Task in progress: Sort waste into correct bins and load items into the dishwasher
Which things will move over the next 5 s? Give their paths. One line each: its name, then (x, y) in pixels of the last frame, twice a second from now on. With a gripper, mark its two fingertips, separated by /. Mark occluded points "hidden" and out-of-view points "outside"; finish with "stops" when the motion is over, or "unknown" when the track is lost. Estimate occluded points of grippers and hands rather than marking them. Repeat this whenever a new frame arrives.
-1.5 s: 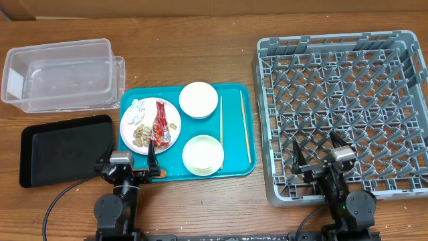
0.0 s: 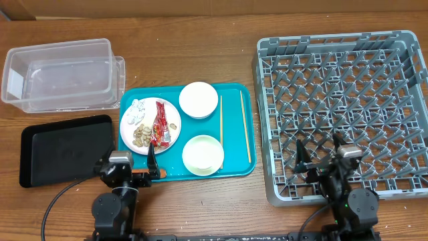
red snack wrapper: (160, 125) (160, 125) (160, 125) (160, 125) (161, 125) (162, 119) (141, 100) (98, 84) (86, 82) hidden (83, 91)
robot's left gripper: (115, 146)/(151, 145) (106, 140)/(145, 137) (116, 126)/(152, 123) (139, 122)/(169, 119) (154, 129)/(171, 128) (162, 132)/(162, 132) (142, 104)/(142, 104) (83, 73)/(83, 73) (65, 72)/(81, 62) (115, 98)/(138, 91) (122, 109)/(143, 105)
robot's right gripper: (299, 140)/(333, 135) (308, 129)/(344, 128) (302, 124)/(337, 125) (303, 124)/(339, 125) (303, 124)/(339, 125) (303, 124)/(339, 125) (303, 124)/(339, 125) (303, 125)/(339, 126) stops

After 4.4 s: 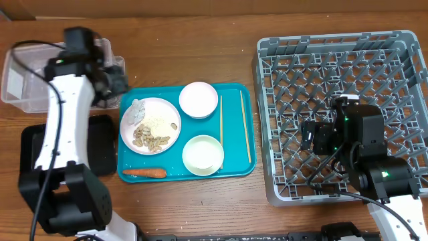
crumpled white paper: (136, 111) hidden hidden hidden hidden hidden hidden (72, 73) stops
white cup: (202, 154) (202, 154) (202, 154) (202, 154) (202, 154) (202, 154) (202, 154) (202, 154) (201, 150) (200, 145) (208, 109)
robot's left gripper: (105, 96)/(126, 87) (122, 108)/(142, 104) (134, 117)/(138, 116) (130, 102)/(131, 102) (87, 72)/(88, 72) (82, 87)/(101, 79) (135, 116)/(156, 111) (174, 140)/(199, 141) (188, 153)/(197, 152) (189, 157)/(189, 157) (198, 108)/(198, 108)
robot's right gripper: (303, 126)/(339, 127) (303, 128)/(339, 129) (303, 128)/(339, 129) (303, 128)/(339, 129) (303, 128)/(339, 129) (303, 128)/(339, 129) (303, 128)/(339, 129) (303, 129)/(339, 130) (303, 129)/(339, 130) (303, 129)/(339, 130) (281, 110)/(311, 108)

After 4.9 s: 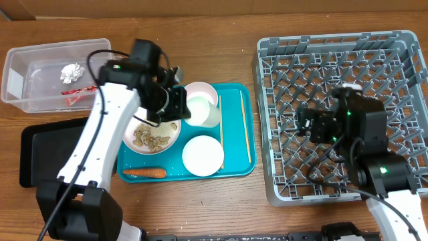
white cup: (203, 112) (231, 96) (253, 101) (253, 98) (254, 95) (263, 88) (349, 102) (388, 140) (383, 151) stops
robot's left gripper: (191, 114)/(191, 114) (218, 100)/(218, 100) (240, 104)/(240, 104) (241, 104)/(241, 104) (240, 106)/(242, 105) (205, 104)/(210, 101) (146, 102)/(153, 99) (142, 102)/(150, 99) (140, 104)/(152, 100) (130, 114)/(147, 108) (126, 115)/(143, 109)
robot's right gripper: (295, 110)/(328, 112) (252, 121)/(257, 99) (253, 124)/(254, 103) (253, 118)/(254, 100) (253, 115)/(254, 99) (264, 98)/(272, 89) (352, 108)/(365, 119) (390, 140)/(407, 157) (377, 143)/(400, 167) (350, 96)/(378, 113) (240, 114)/(268, 102)

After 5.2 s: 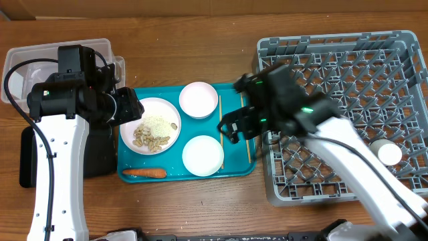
white bowl: (203, 155) (203, 155) (204, 155) (208, 154) (264, 86) hidden (420, 59) (396, 61) hidden (375, 73) (375, 73)
robot's right gripper: (219, 131)/(244, 119) (217, 151)/(232, 148) (223, 151)/(227, 151) (225, 151)/(225, 151) (270, 86)/(270, 86) (417, 42)/(417, 42) outside (375, 77)/(394, 79) (340, 66)/(377, 71) (237, 77)/(265, 74) (206, 101)/(224, 98)

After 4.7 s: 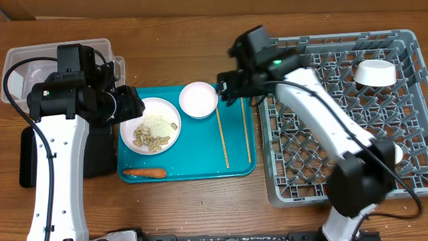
pale pink bowl: (199, 100) (207, 91) (215, 82) (280, 45) (350, 57) (363, 66) (340, 64) (340, 67) (337, 69) (334, 70) (373, 44)
robot's right gripper: (217, 93)/(241, 89) (208, 104)/(225, 102) (223, 100)/(223, 100) (310, 42)/(310, 42) (381, 72)/(382, 72) (374, 87)/(374, 87) (340, 96)/(347, 98) (322, 103)/(333, 105) (352, 62)/(368, 72) (342, 83)/(347, 88) (394, 61)/(394, 61)

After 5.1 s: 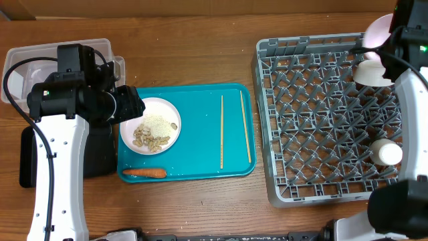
pale pink bowl: (383, 38) (391, 52) (369, 59) (344, 65) (318, 69) hidden hidden (309, 75) (309, 75) (309, 75) hidden
wooden chopstick: (222, 132) (222, 132) (222, 132) (222, 132) (222, 132) (222, 132) (222, 132) (222, 132) (223, 132) (238, 125) (272, 107)
robot's right gripper: (416, 56)/(416, 56) (395, 75)/(395, 75) (357, 83)/(363, 85) (352, 87)/(358, 88) (326, 94)/(335, 95) (309, 92)/(329, 96) (238, 102)/(262, 101) (215, 134)/(235, 132) (222, 141)/(229, 141) (231, 140)/(231, 140) (273, 120)/(273, 120)

